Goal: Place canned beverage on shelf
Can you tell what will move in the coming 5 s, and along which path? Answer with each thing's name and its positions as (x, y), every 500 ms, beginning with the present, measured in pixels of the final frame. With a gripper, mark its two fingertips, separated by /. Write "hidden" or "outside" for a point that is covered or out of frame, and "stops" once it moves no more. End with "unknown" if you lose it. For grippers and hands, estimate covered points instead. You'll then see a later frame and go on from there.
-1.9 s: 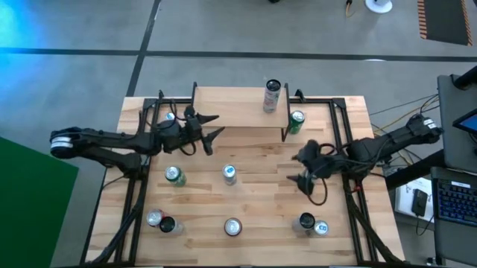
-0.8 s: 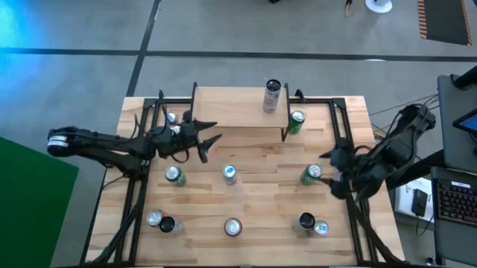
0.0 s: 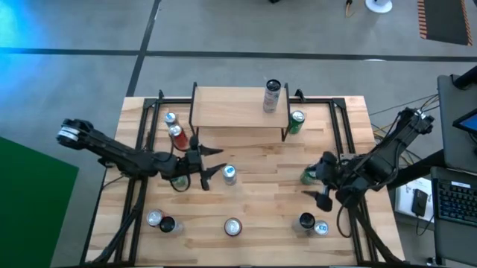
tall silver can with black lid: (303, 223) (303, 223) (303, 223) (301, 218) (289, 195) (277, 159) (268, 157) (268, 159) (270, 157) (271, 155) (272, 153)
robot's left gripper: (224, 151)/(228, 163) (228, 155)/(231, 167) (229, 156)/(232, 168) (231, 157)/(234, 168) (233, 155)/(237, 167) (253, 156)/(258, 171) (260, 155)/(266, 173) (267, 154)/(272, 171) (272, 151)/(276, 169) (276, 149)/(277, 164) (277, 148)/(278, 162)
robot's right gripper: (303, 193)/(305, 173) (308, 222)/(305, 200) (306, 233)/(303, 212) (305, 227)/(304, 213) (293, 198)/(294, 185) (278, 162)/(283, 150) (270, 162)/(273, 149) (268, 162)/(272, 150) (270, 161)/(273, 148) (271, 158)/(276, 146) (273, 158)/(277, 145)

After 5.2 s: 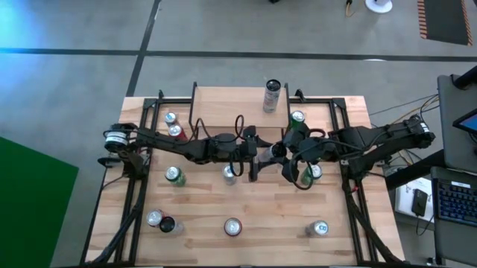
tall silver can with black lid: (272, 153) (272, 153) (270, 138) (268, 123) (273, 114) (274, 108) (272, 105) stops
robot's left gripper: (277, 148)/(278, 162) (277, 147)/(278, 161) (272, 139)/(274, 152) (270, 113)/(272, 125) (275, 104)/(278, 115) (276, 98)/(279, 108) (274, 94)/(278, 105) (272, 95)/(277, 106) (271, 95)/(276, 110) (259, 100)/(266, 114) (227, 122)/(234, 135)
robot's right gripper: (273, 158)/(277, 145) (273, 156)/(278, 142) (291, 154)/(299, 141) (294, 175)/(299, 163) (296, 176)/(300, 165) (296, 176)/(301, 165) (296, 176)/(301, 166) (297, 179)/(301, 168) (298, 180)/(301, 169) (298, 177)/(302, 166) (295, 186)/(298, 174)

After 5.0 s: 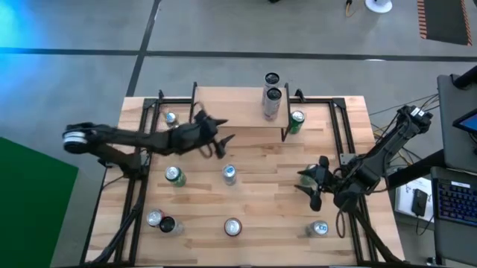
robot's left gripper: (227, 122)/(234, 135) (205, 142)/(212, 155) (196, 159)/(204, 170) (180, 195)/(189, 207) (181, 209)/(193, 222) (169, 215)/(182, 230) (167, 224)/(180, 239) (166, 223)/(177, 236) (182, 213)/(186, 220) (174, 211)/(181, 219) (159, 219)/(174, 233)
robot's right gripper: (295, 186)/(298, 174) (299, 181)/(301, 169) (303, 175)/(304, 163) (306, 171)/(307, 159) (308, 169)/(309, 156) (309, 169)/(309, 155) (308, 169)/(309, 156) (308, 169)/(309, 156) (304, 174)/(305, 161) stops

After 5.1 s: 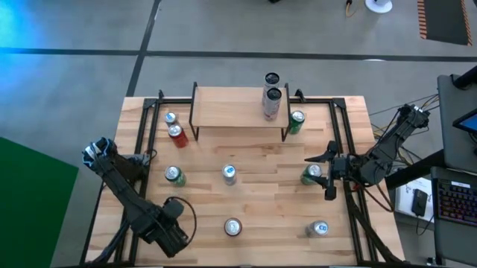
tall silver can with black lid: hidden hidden (177, 222) (193, 208) (215, 188) hidden (267, 184) (274, 181) (284, 176) (290, 169) (281, 153)
robot's left gripper: (159, 222)/(174, 236) (165, 225)/(176, 236) (170, 218)/(180, 227) (187, 204)/(195, 215) (213, 180)/(219, 193) (248, 180)/(248, 195) (264, 174)/(264, 189) (267, 171)/(268, 190) (284, 162)/(288, 183) (296, 160)/(300, 179) (292, 155)/(296, 168)
robot's right gripper: (304, 174)/(305, 161) (304, 175)/(304, 162) (303, 177)/(303, 164) (302, 177)/(303, 164) (293, 189)/(290, 174) (273, 192)/(269, 173) (264, 196)/(260, 178) (264, 191)/(262, 179) (280, 182)/(278, 170) (282, 181)/(280, 168) (279, 178)/(277, 164)

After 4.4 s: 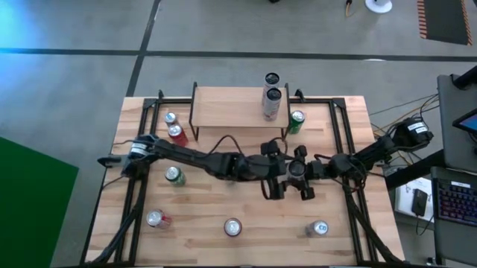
tall silver can with black lid: (272, 103) (272, 103) (272, 103) (272, 103) (272, 103) (271, 101) (269, 97) stops
tall silver can with black lid: (291, 173) (282, 156) (274, 139) (265, 123) (273, 119) (274, 115) (271, 111) stops
robot's left gripper: (295, 159)/(299, 179) (297, 158)/(300, 172) (265, 124)/(270, 135) (265, 112)/(270, 123) (276, 109)/(281, 120) (275, 105)/(280, 116) (271, 98)/(278, 110) (269, 96)/(276, 109) (263, 91)/(270, 105) (242, 114)/(250, 127) (232, 125)/(238, 138)
robot's right gripper: (281, 181)/(280, 168) (281, 180)/(279, 166) (274, 166)/(276, 150) (286, 156)/(288, 140) (297, 152)/(299, 136) (296, 154)/(299, 138) (296, 154)/(299, 138) (296, 154)/(299, 138) (297, 151)/(301, 136) (298, 155)/(302, 141) (294, 153)/(300, 141)

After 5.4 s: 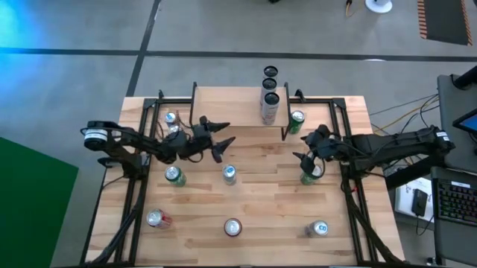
robot's left gripper: (230, 124)/(235, 136) (224, 121)/(230, 134) (215, 122)/(220, 133) (205, 123)/(209, 132) (200, 130)/(205, 140) (210, 142)/(217, 150) (211, 132)/(218, 141) (202, 111)/(207, 120) (182, 106)/(190, 111) (175, 112)/(186, 115) (174, 112)/(185, 115)
robot's right gripper: (294, 152)/(300, 139) (301, 140)/(311, 128) (303, 135)/(313, 124) (302, 124)/(311, 115) (304, 127)/(313, 118) (293, 133)/(300, 122) (290, 138)/(295, 127) (291, 133)/(297, 121) (291, 131)/(297, 119) (286, 124)/(293, 110) (276, 121)/(282, 107)

